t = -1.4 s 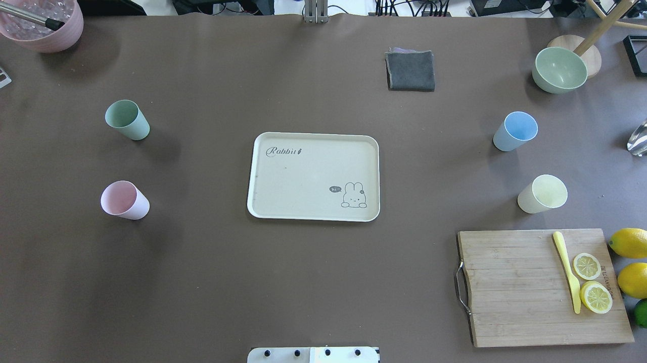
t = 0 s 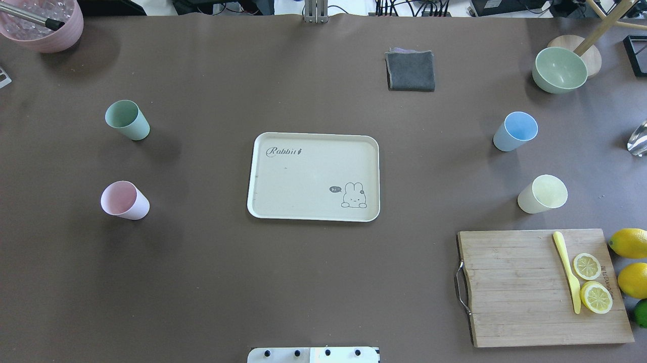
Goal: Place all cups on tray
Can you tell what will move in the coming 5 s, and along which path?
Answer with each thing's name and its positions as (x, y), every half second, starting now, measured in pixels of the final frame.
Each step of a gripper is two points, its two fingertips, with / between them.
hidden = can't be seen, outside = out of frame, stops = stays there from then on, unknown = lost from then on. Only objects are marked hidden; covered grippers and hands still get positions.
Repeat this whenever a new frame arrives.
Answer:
green cup: (127, 120) (127, 120) (127, 120) (127, 120) (127, 121) (137, 120) (185, 110) (248, 134) (268, 150) stops
robot's left gripper: outside outside (35, 88)/(69, 96) (79, 104)/(107, 110) (93, 116)/(116, 121) (118, 117)/(119, 117) (168, 106)/(169, 106) (238, 135)/(239, 134) (253, 147)/(255, 147) (220, 129)/(250, 129) (116, 137)/(157, 145)
robot's right gripper: outside (637, 86)/outside (558, 95)/(599, 96) (550, 98)/(591, 99) (552, 98)/(592, 99) (553, 98)/(594, 99) (553, 98)/(594, 99) (552, 97)/(593, 99) stops

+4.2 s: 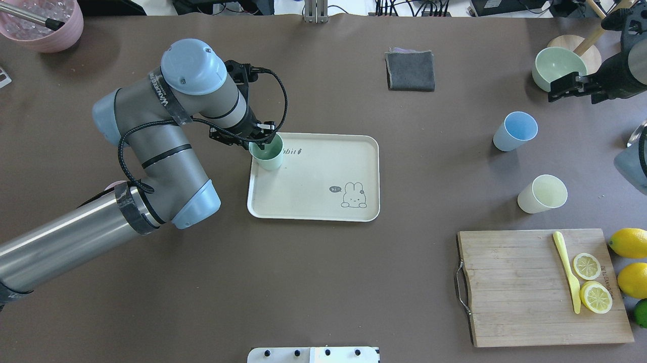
pink cup: (125, 200) (125, 200) (125, 200) (125, 200) (125, 200) (128, 199) (172, 187) (239, 179) (270, 187) stops
robot's left gripper: (251, 144)/(259, 144) (178, 122)/(218, 125) (93, 150)/(132, 161) (78, 165)/(114, 176) (91, 180)/(123, 191) (114, 194)/(119, 195) (163, 172)/(164, 173) (235, 176)/(236, 176) (256, 182)/(257, 182) (256, 183)/(266, 184) (196, 134)/(236, 141)
robot's right gripper: (551, 98)/(592, 99) (549, 99)/(590, 100) (549, 102)/(590, 102) (548, 103)/(589, 103) (547, 103)/(587, 104) (545, 104)/(585, 105) (544, 105)/(584, 105) (542, 107)/(582, 107) (540, 109)/(580, 109) (535, 112)/(574, 112) (518, 103)/(556, 102)

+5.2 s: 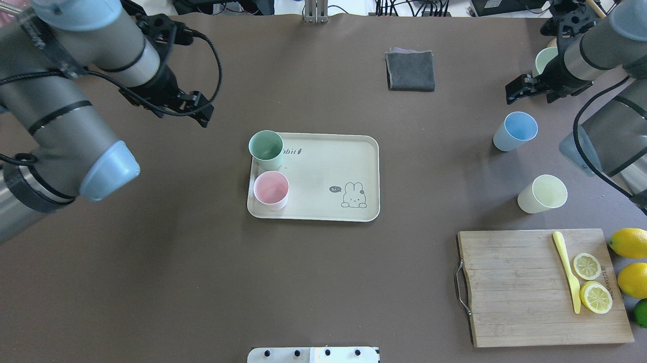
blue cup: (516, 131) (516, 131) (516, 131) (515, 131) (480, 132) (426, 132) (379, 134) (374, 138) (368, 143) (363, 147) (363, 147)
robot's left gripper: (163, 113)/(202, 123) (108, 88)/(148, 101) (106, 87)/(146, 100) (106, 87)/(146, 100) (99, 82)/(139, 96) (40, 65)/(80, 83) (21, 66)/(59, 86) stops
robot's right gripper: (510, 102)/(547, 100) (500, 109)/(536, 107) (521, 124)/(555, 123) (522, 131)/(538, 130) (505, 117)/(507, 117) (446, 116)/(447, 116) (389, 138)/(390, 138) (375, 143)/(377, 143) (368, 125)/(398, 131) (457, 114)/(498, 118) (545, 162)/(584, 158)

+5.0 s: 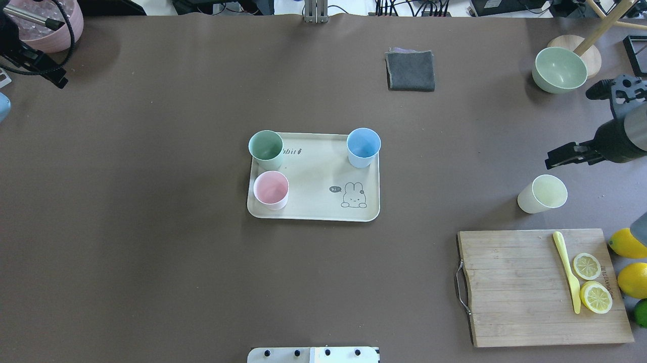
pale yellow cup: (543, 194) (543, 194) (543, 194) (543, 194) (543, 194) (543, 194) (471, 194) (397, 194) (354, 190) (356, 194) (361, 193)
robot's right gripper: (547, 165)/(587, 160) (569, 182)/(604, 177) (560, 181)/(580, 179) (550, 181)/(571, 179) (549, 191)/(570, 189) (546, 189)/(551, 189) (475, 167)/(477, 167) (389, 188)/(390, 188) (370, 191)/(371, 191) (368, 186)/(375, 187) (366, 154)/(398, 158)

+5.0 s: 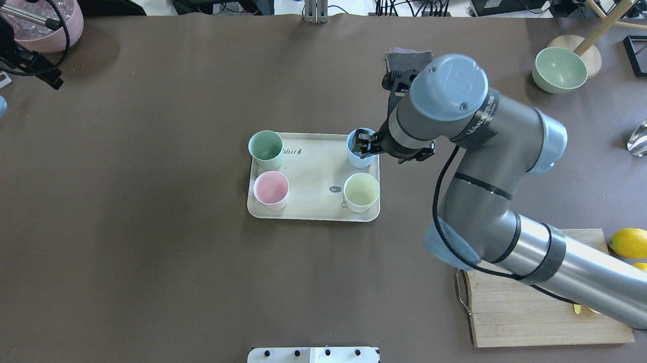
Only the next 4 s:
robot's left gripper: (14, 64)/(54, 83) outside outside outside outside outside outside outside outside
robot's right gripper: (369, 150)/(402, 155) (465, 102)/(506, 102) (601, 83)/(646, 74) outside outside outside stops

